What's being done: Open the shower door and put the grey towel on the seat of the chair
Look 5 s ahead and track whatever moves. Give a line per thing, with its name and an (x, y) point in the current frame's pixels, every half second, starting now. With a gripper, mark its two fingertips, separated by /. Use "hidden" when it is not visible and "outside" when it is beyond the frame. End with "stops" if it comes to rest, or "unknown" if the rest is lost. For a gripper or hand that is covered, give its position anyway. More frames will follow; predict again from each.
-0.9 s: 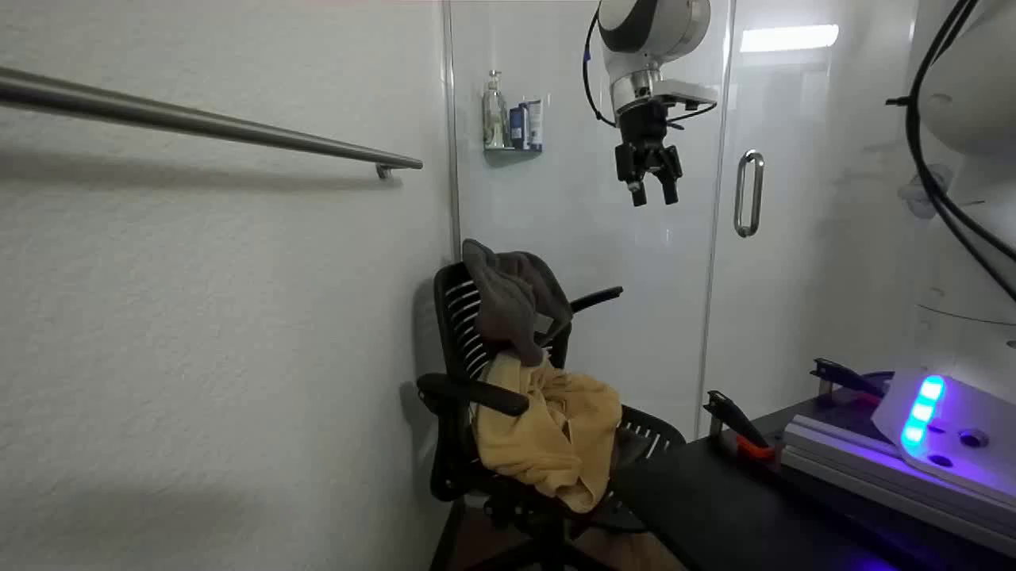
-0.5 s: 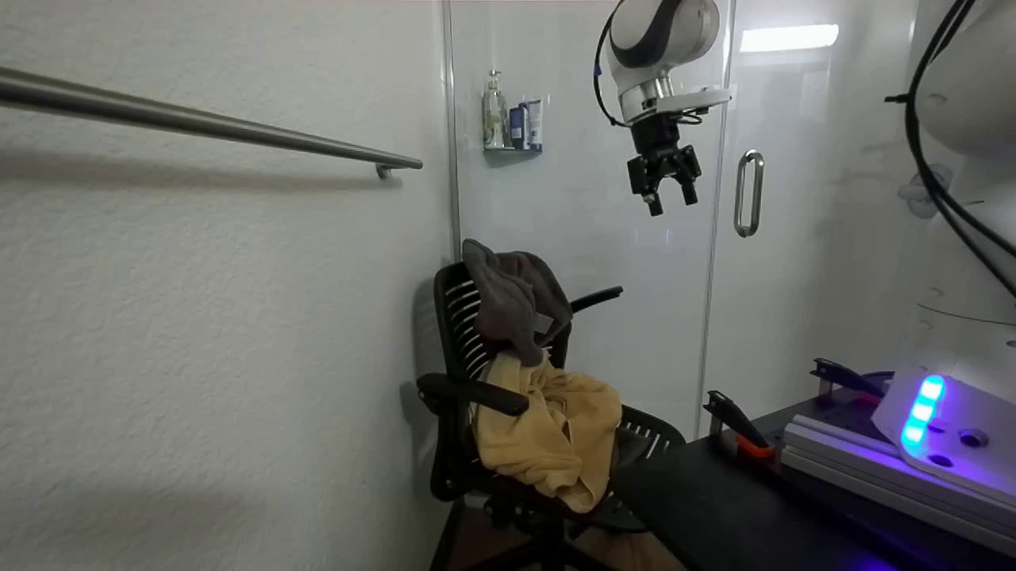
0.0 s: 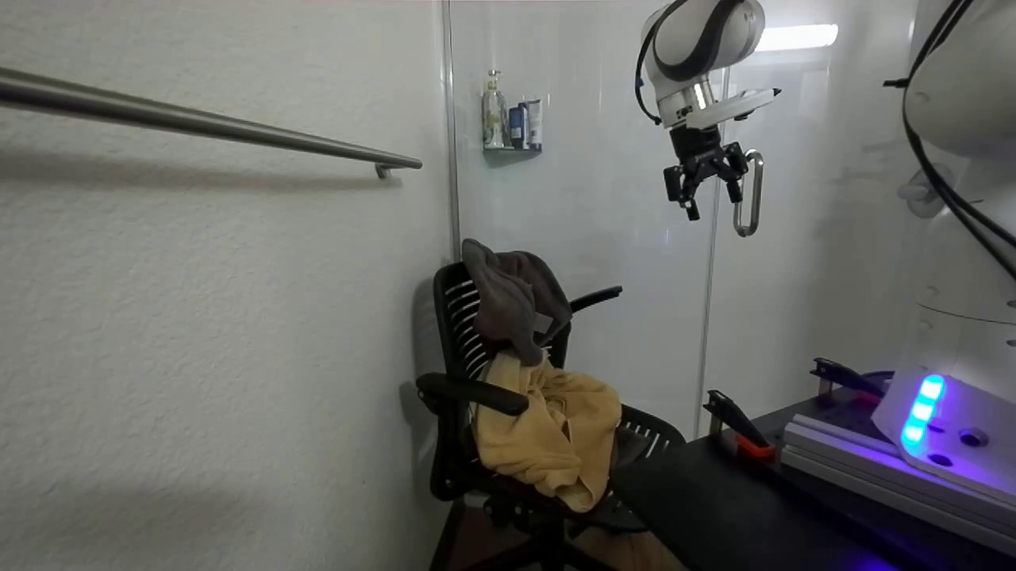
gripper: (733, 202)/(696, 219) (739, 195)/(698, 214) (789, 164)/(741, 184) (817, 169)/(765, 182) (808, 157)/(761, 168) (916, 144)/(860, 157) (841, 171)/(795, 177) (788, 208)/(750, 214) (813, 194)/(773, 201) (812, 192)/(771, 195) (806, 185)/(768, 193)

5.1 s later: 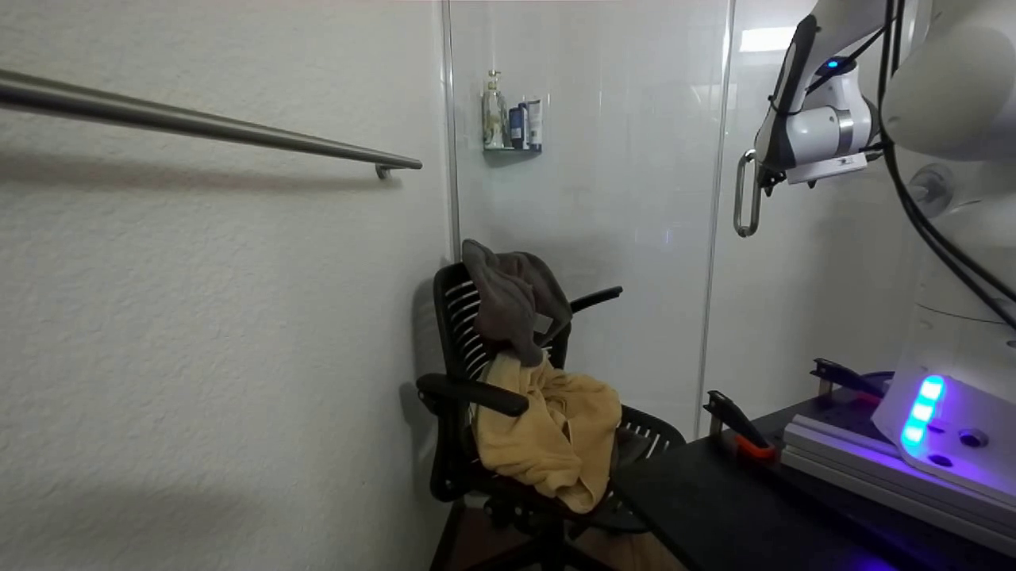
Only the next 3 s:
gripper: (807, 184)/(769, 193) (799, 182)/(760, 189) (779, 185)/(742, 190) (784, 178)/(747, 184) (768, 177)/(748, 181) stops

